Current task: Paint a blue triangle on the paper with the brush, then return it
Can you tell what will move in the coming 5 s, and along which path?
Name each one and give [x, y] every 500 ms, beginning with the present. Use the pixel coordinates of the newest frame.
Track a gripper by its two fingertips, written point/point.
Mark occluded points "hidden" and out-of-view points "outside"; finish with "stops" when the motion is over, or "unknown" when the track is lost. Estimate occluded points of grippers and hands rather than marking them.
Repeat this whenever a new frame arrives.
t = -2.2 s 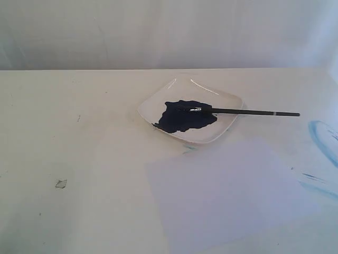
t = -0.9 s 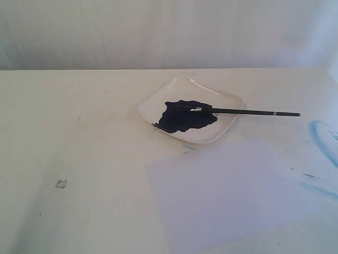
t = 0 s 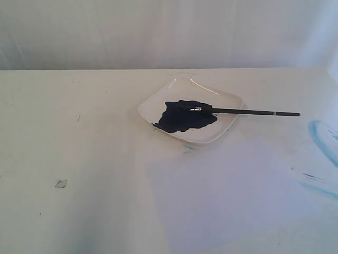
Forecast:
white paper sheet: [225, 192] [225, 192] [225, 192] [225, 192] [225, 192] [220, 191] [208, 189] [195, 188] [186, 189] stops
robot's left gripper: outside [49, 48]/[50, 49] [124, 116]/[125, 117] [142, 139]/[143, 140] [182, 172]/[183, 174] [178, 183]/[179, 184] [160, 174]/[161, 175] [151, 179]/[152, 180] [124, 142]/[124, 143] [145, 156]/[146, 157] [154, 166]/[155, 167]
robot's right gripper: outside outside outside outside outside outside outside [326, 112]/[329, 113] [311, 107]/[314, 107] [308, 114]/[311, 115] [307, 116]/[310, 116]

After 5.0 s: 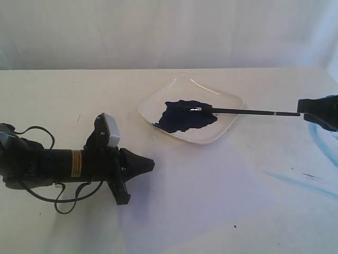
black paintbrush: [238, 112] [238, 112] [238, 112] [238, 112] [238, 111] [238, 109] [239, 111] [241, 117] [238, 114] [235, 108] [232, 104]
white dish with blue paint: [191, 111] [191, 111] [191, 111] [191, 111] [191, 111] [191, 111] [192, 113] [193, 116] stops
robot's left gripper: [154, 166]/[155, 167] [147, 169]/[148, 171] stops
robot's right gripper: [307, 116]/[310, 116] [310, 114]/[313, 115] [280, 122]/[298, 138] [259, 111]/[271, 127] [254, 104]/[264, 120] [243, 106]/[251, 118] [246, 104]/[251, 112] [249, 106]/[252, 110] [247, 103]/[249, 107] [243, 92]/[245, 96] [242, 92]/[244, 96]

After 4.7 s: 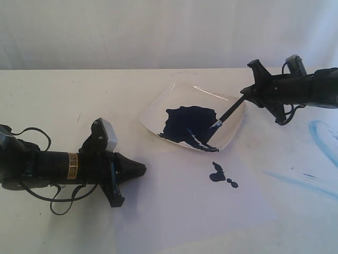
black paintbrush: [234, 107] [231, 101] [228, 95] [213, 95] [189, 100] [166, 104] [146, 115] [142, 124] [142, 133] [143, 131] [145, 129]
robot's right gripper: [243, 92]/[245, 96] [241, 90]/[243, 94] [237, 76]/[240, 80] [216, 72]/[218, 75] [183, 68]/[185, 71] [154, 77]/[156, 79] [130, 89]/[133, 90] [121, 96]/[124, 97] [124, 108]/[126, 108] [125, 107]/[128, 107] [128, 107]/[131, 107]

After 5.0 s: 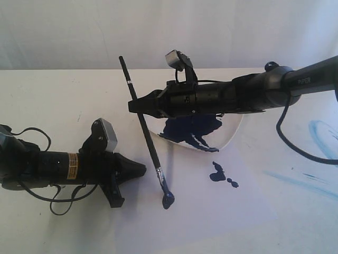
black paintbrush: [145, 129] [151, 123] [155, 115] [161, 105] [163, 102] [162, 101] [160, 97] [165, 105] [171, 128] [177, 134] [175, 128]
robot's right gripper: [128, 107]/[131, 107] [133, 102]/[136, 101] [139, 94]/[142, 94] [146, 84]/[149, 84] [149, 83]/[152, 83] [147, 82]/[151, 82] [143, 74]/[146, 74] [144, 85]/[147, 85] [150, 113]/[152, 112] [154, 115]/[157, 114] [153, 110]/[156, 109]

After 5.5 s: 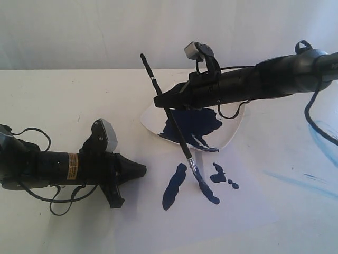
black paintbrush: [174, 123] [171, 113] [170, 106] [168, 104] [163, 102] [158, 100] [162, 88] [171, 108] [170, 123] [150, 128] [138, 132]
robot's right gripper: [154, 102]/[157, 101] [156, 95]/[159, 94] [155, 85]/[159, 84] [153, 87]/[156, 85] [148, 85]/[152, 84] [143, 83]/[146, 82] [141, 61]/[145, 60] [149, 94]/[152, 93] [149, 104]/[151, 103] [128, 106]/[131, 105] [116, 114]/[119, 112]

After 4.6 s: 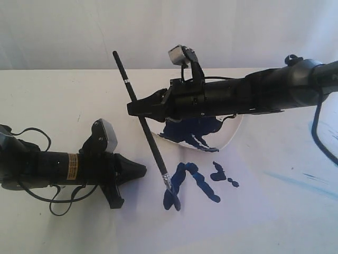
black paintbrush: [146, 131] [136, 133] [136, 132] [141, 133] [146, 135] [152, 137] [170, 133] [171, 127] [171, 122] [163, 130] [154, 133]
robot's right gripper: [127, 109]/[130, 108] [116, 114]/[119, 113] [116, 114]/[119, 112] [123, 111]/[126, 109] [124, 114]/[128, 113] [132, 118]/[135, 117] [149, 115]/[152, 114] [158, 115]/[161, 113] [154, 102]/[157, 101] [139, 112]/[142, 110] [131, 117]/[135, 115]

